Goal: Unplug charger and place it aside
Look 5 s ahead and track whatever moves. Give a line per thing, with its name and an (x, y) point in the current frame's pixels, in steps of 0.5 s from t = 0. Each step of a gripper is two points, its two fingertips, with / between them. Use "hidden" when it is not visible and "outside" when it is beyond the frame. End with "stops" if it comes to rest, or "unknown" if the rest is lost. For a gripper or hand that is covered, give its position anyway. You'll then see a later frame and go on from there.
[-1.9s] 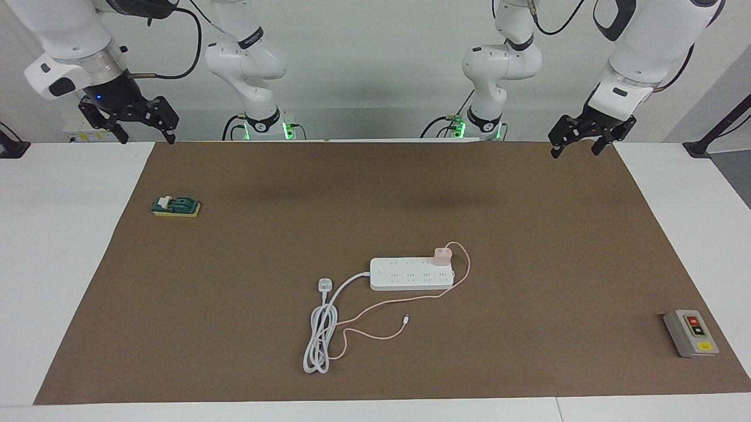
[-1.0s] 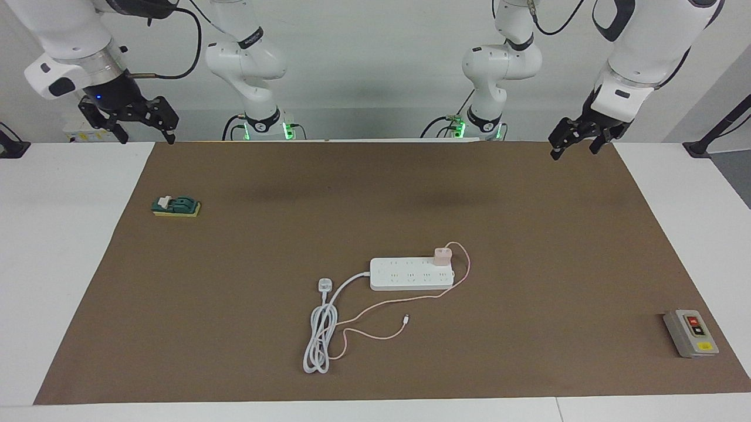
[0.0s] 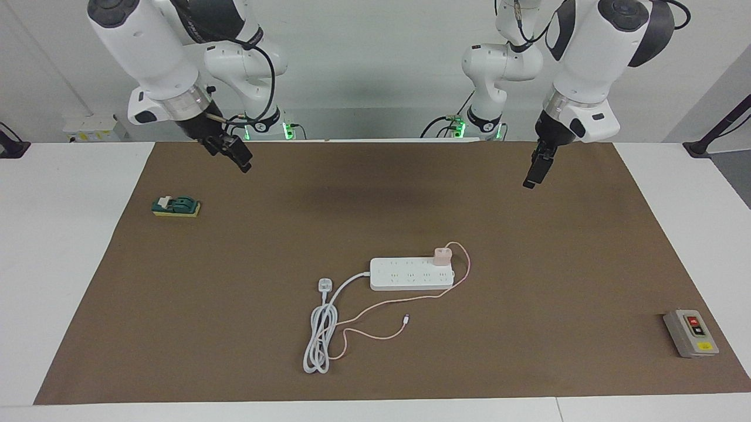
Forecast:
robot's left gripper: (530, 185)/(537, 158) (507, 225)/(501, 193) (483, 238)/(475, 206) (470, 237)/(464, 206) (462, 247)/(457, 216) (460, 255)/(455, 225) (458, 263)/(453, 233) stops
robot's right gripper: (216, 153)/(246, 168) (285, 182)/(305, 205) (329, 210)/(340, 238) (358, 230)/(364, 259) (373, 238)/(377, 267) (376, 243)/(380, 272) (371, 250)/(376, 279) (373, 251)/(378, 280) (372, 254)/(377, 283) (374, 260)/(380, 289) (377, 261)/(383, 288)

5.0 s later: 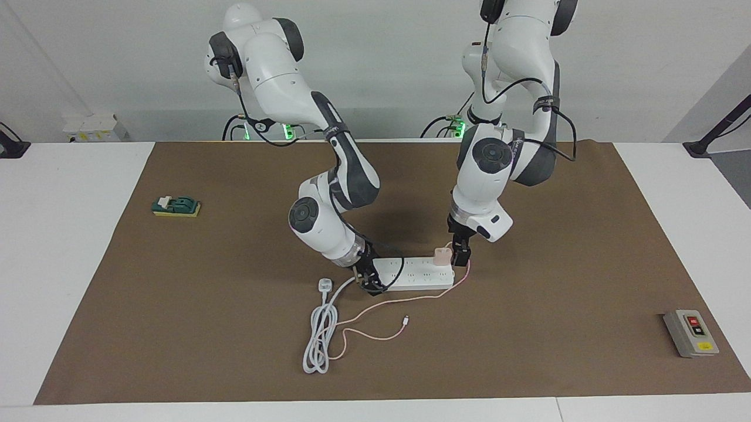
pink charger: (442, 256) (442, 256) (442, 256) (442, 256) (442, 256) (442, 256) (442, 256) (442, 256) (442, 256) (442, 250) (445, 237)
robot's left gripper: (456, 263)/(453, 234) (455, 264)/(452, 235) (453, 267)/(451, 238) (450, 268)/(447, 240) (449, 268)/(447, 242) (448, 267)/(446, 246) (447, 263)/(446, 253) (447, 263)/(446, 253) (447, 263)/(446, 253) (447, 260)/(447, 250) (450, 244)/(450, 233)

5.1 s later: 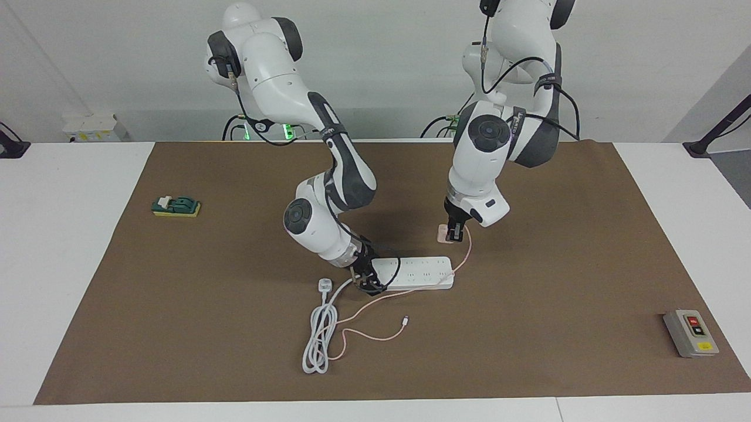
pink charger: (446, 233) (463, 219) (498, 198) (537, 182) (562, 172) (568, 170) (548, 182) (538, 194) (532, 205) (522, 209) (520, 211)
robot's left gripper: (451, 240)/(452, 230) (467, 227)/(471, 217) (503, 204)/(509, 195) (542, 185)/(551, 179) (590, 166)/(600, 162) (566, 172)/(576, 170) (547, 181)/(558, 183) (538, 194)/(548, 196) (531, 206)/(541, 208) (519, 209)/(529, 211) (517, 211)/(526, 213)
robot's right gripper: (377, 261)/(383, 288) (377, 261)/(383, 288) (377, 261)/(383, 289) (376, 257)/(383, 285) (373, 235)/(382, 264) (336, 208)/(347, 237) (286, 201)/(302, 226) (228, 197)/(254, 212) (169, 194)/(208, 196) (148, 155)/(190, 154) (137, 135)/(181, 135)

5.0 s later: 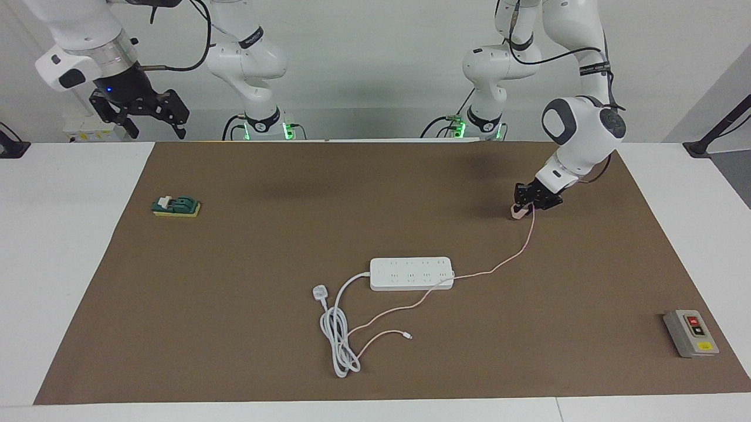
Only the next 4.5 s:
robot's left gripper: (517, 211)/(526, 213) (515, 210)/(529, 213) (525, 206)/(551, 211) (562, 199)/(591, 204) (598, 182)/(630, 181) (605, 152)/(641, 147) (572, 155)/(611, 154) (567, 155)/(604, 154) stops

